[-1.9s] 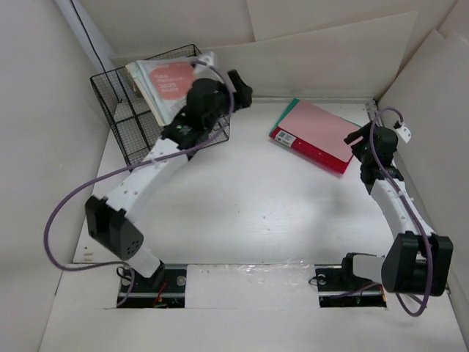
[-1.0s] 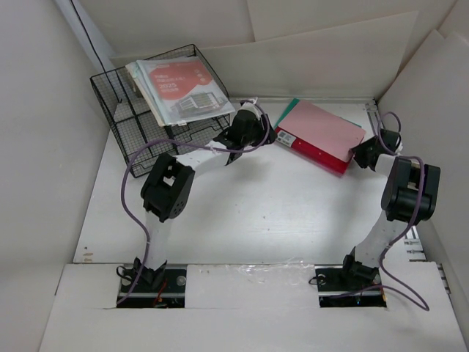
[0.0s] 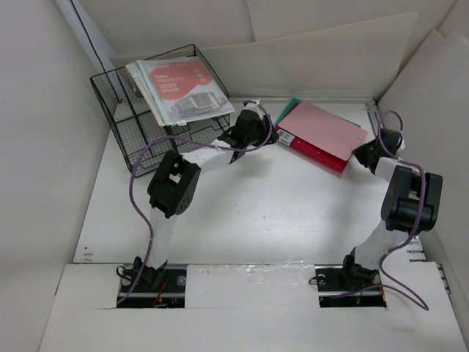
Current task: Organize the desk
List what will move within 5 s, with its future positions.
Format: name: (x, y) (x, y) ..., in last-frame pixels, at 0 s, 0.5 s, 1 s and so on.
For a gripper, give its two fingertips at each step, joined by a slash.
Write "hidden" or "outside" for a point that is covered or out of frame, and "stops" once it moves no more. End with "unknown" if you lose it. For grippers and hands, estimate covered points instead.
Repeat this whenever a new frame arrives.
pink clipboard: (323, 131) (308, 136) (305, 136) (303, 136) (306, 132) (298, 128) (291, 132) (281, 127) (247, 116) (230, 115) (233, 120)
robot's left gripper: (268, 137)/(278, 136) (264, 153)/(274, 151) (276, 168)/(289, 163) (294, 162)/(305, 157) (307, 161)/(310, 159) (295, 165)/(296, 165) (286, 161)/(287, 160) (252, 104)/(254, 104) (206, 85)/(207, 84) (195, 81)/(196, 80) (207, 86)/(209, 85)
robot's right gripper: (354, 152)/(354, 152) (323, 163)/(323, 163) (311, 163)/(311, 163) (320, 142)/(331, 154) (321, 144)/(333, 157) (333, 140)/(343, 152) (337, 139)/(348, 151) (334, 141)/(345, 152) (328, 143)/(338, 154) (269, 169)/(286, 161) (237, 180)/(261, 160)

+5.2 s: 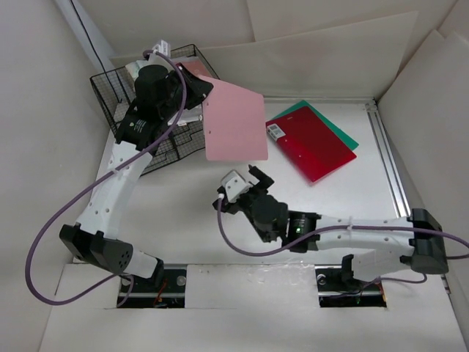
pink clipboard: (234, 122) (234, 122) (240, 123) (236, 128) (204, 129) (139, 114) (137, 98) (136, 94) (141, 92) (147, 80) (144, 95)
robot's left gripper: (210, 85)/(212, 84) (211, 87)/(213, 86) (206, 89)/(208, 88) (184, 86)/(208, 76) (118, 134)/(139, 123) (98, 184)/(114, 174) (109, 183)/(128, 169) (114, 180)/(133, 165) (114, 177)/(133, 163) (116, 175)/(135, 161) (119, 175)/(138, 162)
robot's right gripper: (226, 185)/(249, 164) (222, 157)/(249, 145) (242, 142)/(242, 142) (255, 144)/(255, 144) (228, 148)/(228, 148) (154, 134)/(154, 134) (150, 116)/(150, 116) (151, 107)/(151, 107) (159, 106)/(159, 106) (160, 96)/(160, 96) (158, 115)/(158, 115)

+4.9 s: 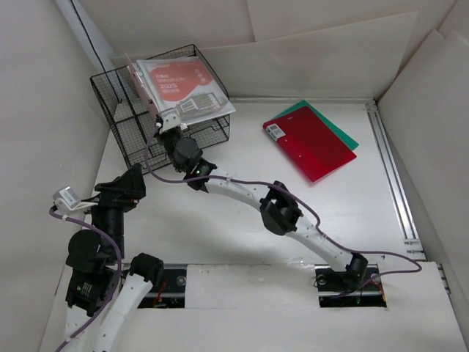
pink clipboard: (144, 92) (144, 105) (144, 118) (144, 121) (144, 121) (144, 120) (140, 112) (139, 107) (139, 105) stops
robot's left gripper: (119, 175)/(138, 162) (121, 175)/(140, 161) (123, 157)/(144, 143) (145, 152)/(169, 135) (154, 160)/(161, 154) (164, 158)/(175, 150) (168, 142)/(169, 141) (145, 118)/(147, 116) (139, 109)/(141, 108) (130, 107)/(142, 98) (182, 144)/(192, 140)
robot's right gripper: (158, 114)/(158, 114) (149, 131)/(169, 122) (174, 97)/(199, 89) (210, 163)/(210, 163) (227, 169)/(239, 164) (228, 177)/(239, 172) (227, 179)/(238, 174) (226, 180)/(238, 174) (225, 181)/(236, 175) (224, 182)/(236, 177) (278, 154)/(281, 154)

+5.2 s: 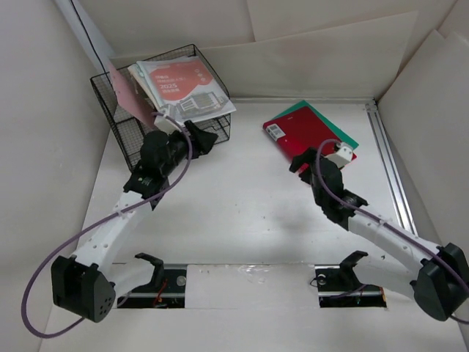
red folder: (310, 144) (310, 144) (310, 144) (310, 142) (308, 135) (312, 135) (312, 141) (310, 146) (311, 151) (307, 157) (295, 154)
robot's left gripper: (202, 138)/(215, 135) (249, 161)/(264, 163) (256, 171)/(271, 174) (256, 171)/(270, 174) (254, 170)/(269, 173) (257, 173)/(274, 174) (274, 171)/(290, 165) (276, 165)/(288, 154) (276, 158)/(281, 151) (271, 157)/(273, 152) (265, 153)/(267, 150)
robot's right gripper: (295, 156)/(313, 166) (313, 169)/(324, 186) (308, 172)/(314, 189) (312, 168)/(314, 180) (315, 163)/(315, 163) (321, 157)/(321, 157) (319, 166)/(319, 166) (318, 173)/(318, 173) (318, 178)/(318, 178) (316, 184)/(316, 184) (312, 179)/(320, 193)

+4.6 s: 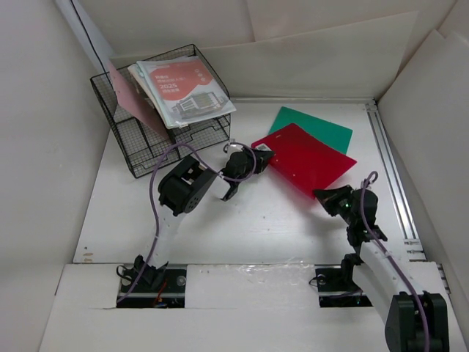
red folder: (304, 159) (292, 152) (279, 146) (200, 123) (129, 109) (127, 131) (133, 132) (127, 124) (118, 124) (93, 132) (109, 118)
robot's left gripper: (272, 154)/(272, 152) (267, 147)/(269, 145) (256, 133)/(259, 131) (158, 84)/(162, 80) (88, 90)/(93, 84) (109, 99)/(116, 94) (112, 106)/(118, 103) (90, 85)/(96, 82) (81, 79)/(87, 76) (55, 90)/(62, 86) (88, 78)/(94, 76)
robot's right gripper: (314, 190)/(314, 190) (317, 163)/(327, 177) (334, 136)/(346, 150) (327, 129)/(340, 143) (315, 130)/(327, 141) (311, 134)/(324, 143) (262, 159)/(274, 151) (251, 165)/(265, 156) (250, 166)/(264, 156) stops

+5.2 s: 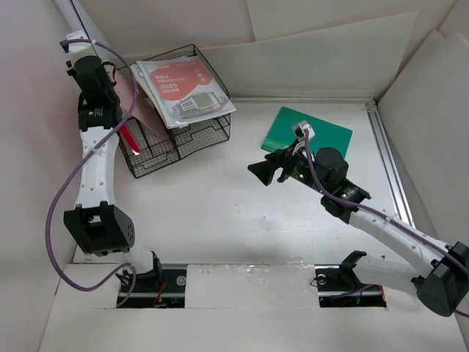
pink clipboard: (137, 103) (137, 103) (130, 99) (122, 95) stops
red folder: (111, 111) (103, 94) (102, 94) (98, 101) (97, 102) (97, 102) (97, 102) (97, 102) (97, 101) (92, 99) (84, 89)
stack of booklets with coral and white cover: (182, 90) (182, 90) (177, 92) (171, 92) stops
robot's left gripper: (84, 75)/(90, 72) (70, 52)/(76, 49) (81, 64)/(86, 62) (81, 98)/(100, 86) (65, 69)/(87, 55) (82, 72)/(83, 71) (51, 99)/(67, 81) (49, 97)/(66, 79) (72, 92)/(76, 89) (68, 93)/(72, 90) (62, 85)/(66, 82)
robot's right gripper: (248, 166)/(264, 156) (246, 167)/(263, 158) (244, 170)/(261, 161) (243, 171)/(261, 161) (242, 172)/(259, 162) (242, 174)/(258, 164) (241, 175)/(257, 164) (239, 176)/(255, 166) (235, 178)/(252, 168) stops

